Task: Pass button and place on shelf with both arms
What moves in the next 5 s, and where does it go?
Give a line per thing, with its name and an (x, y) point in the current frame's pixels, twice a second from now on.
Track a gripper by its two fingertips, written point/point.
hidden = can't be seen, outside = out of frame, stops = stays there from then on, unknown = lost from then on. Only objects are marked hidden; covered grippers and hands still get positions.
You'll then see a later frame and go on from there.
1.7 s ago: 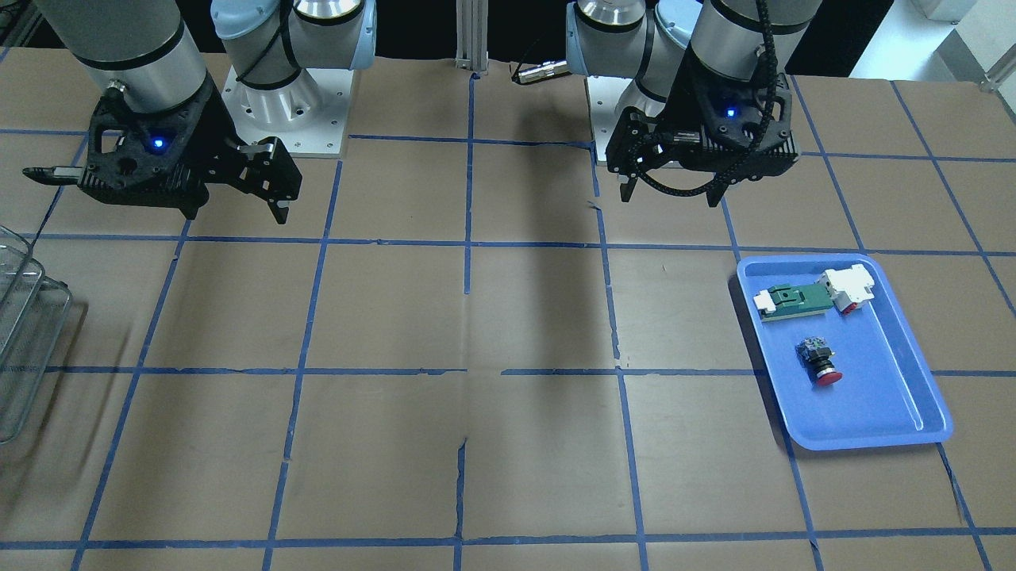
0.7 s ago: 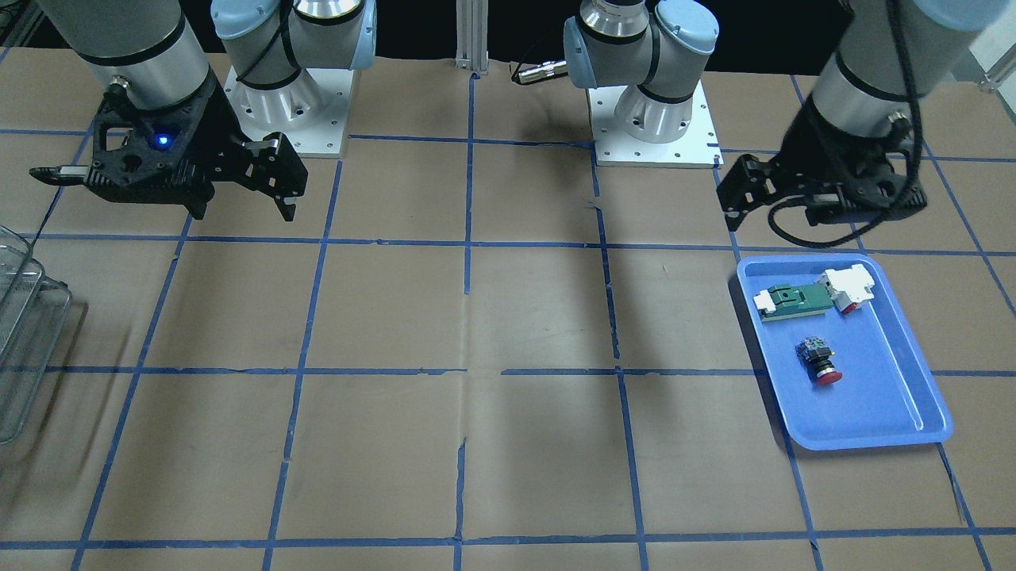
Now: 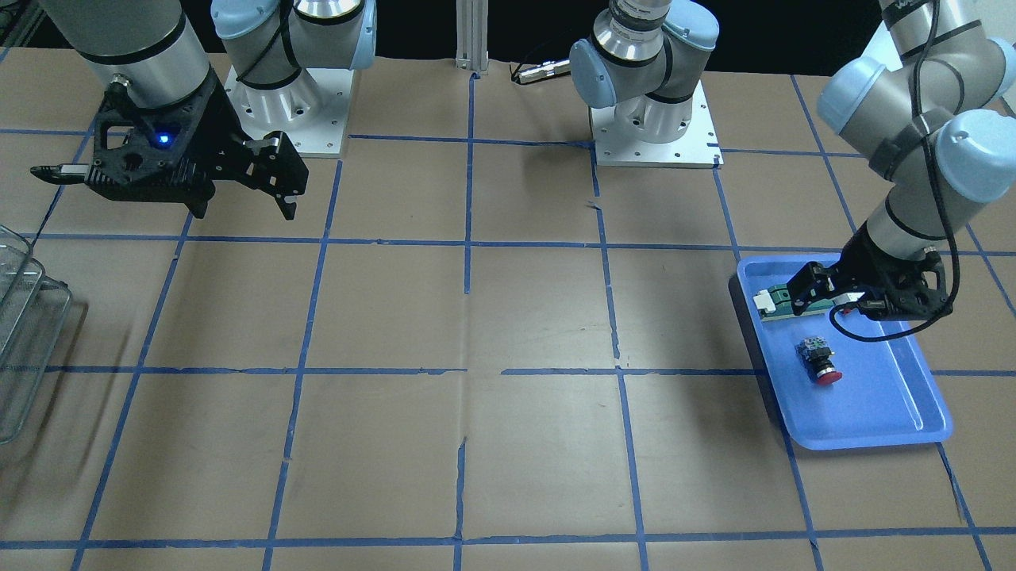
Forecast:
red-capped push button: (821, 360) (821, 360) (821, 361) (825, 372) (830, 384) (722, 389) (597, 381) (483, 326) (370, 271) (310, 228) (285, 195)
robot's left gripper: (855, 307)/(795, 308) (849, 338)/(797, 337) (836, 345)/(790, 344) (825, 348)/(803, 347) (841, 370)/(815, 360) (776, 402)/(752, 379) (622, 404)/(614, 374) (469, 355)/(477, 329) (377, 300)/(393, 278) (323, 262)/(341, 242) (308, 236)/(327, 217)
robot's right gripper: (289, 214)/(207, 213) (289, 215)/(207, 213) (291, 215)/(208, 213) (292, 215)/(209, 214) (286, 217)/(203, 216) (279, 216)/(192, 224) (274, 190)/(199, 232) (261, 184)/(207, 246) (268, 184)/(235, 254) (295, 169)/(272, 237) (280, 151)/(256, 214)

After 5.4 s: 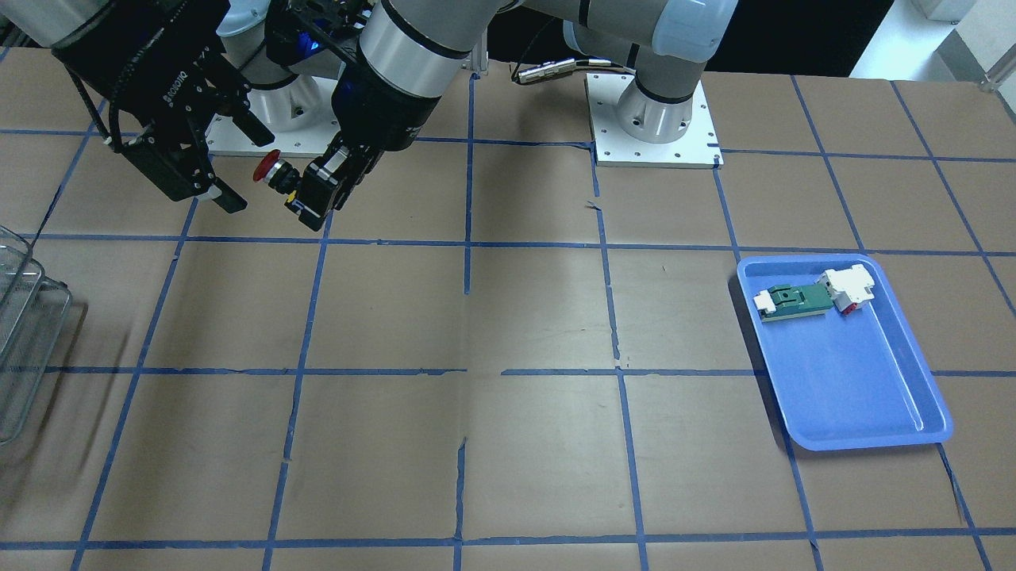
red-capped push button: (286, 179) (288, 175) (290, 172) (290, 169) (289, 167) (288, 166) (277, 171) (255, 184) hidden hidden hidden
robot's left gripper: (311, 223)/(330, 204) (313, 222)/(332, 204) (313, 216)/(333, 198) (314, 212)/(333, 194) (314, 208)/(333, 191) (313, 204)/(332, 187) (310, 204)/(338, 176) (349, 211)/(376, 162) (512, 261)/(488, 193) (643, 274)/(575, 225) (691, 233)/(612, 213)
robot's right gripper: (270, 144)/(243, 206) (292, 122)/(262, 176) (297, 132)/(265, 183) (299, 130)/(266, 178) (293, 144)/(263, 184) (288, 159)/(271, 182) (288, 159)/(272, 180) (281, 163)/(265, 183) (143, 221)/(116, 244) outside outside

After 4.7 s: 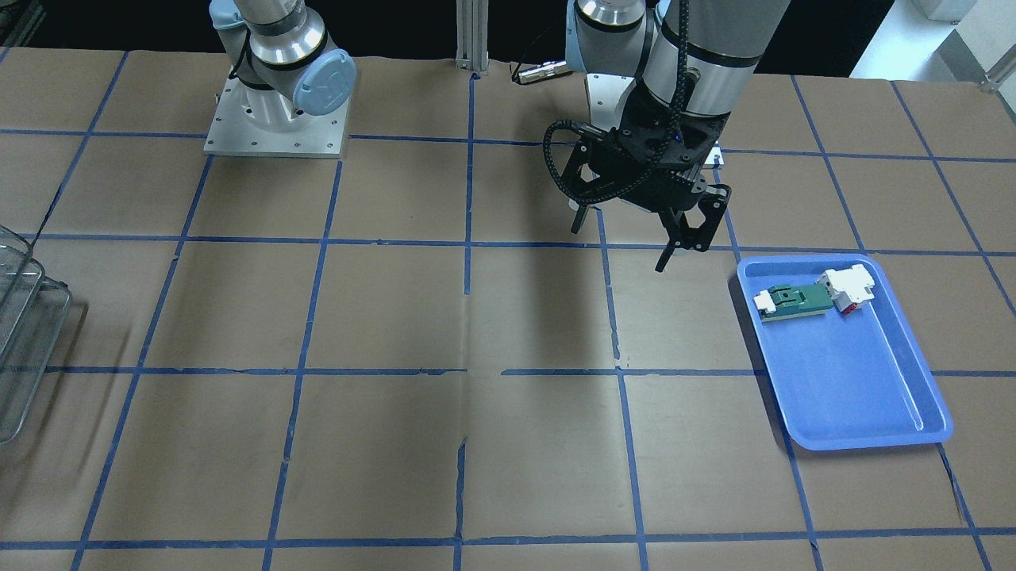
robot's left gripper: (656, 265)/(581, 230) (716, 205)/(639, 190) (723, 182)/(647, 175) (724, 182)/(647, 172) (725, 182)/(648, 171) stops
robot's right gripper: outside outside outside outside outside outside outside (31, 212)/outside (204, 192)/(141, 226) (278, 186)/(205, 210) (276, 195)/(192, 208)

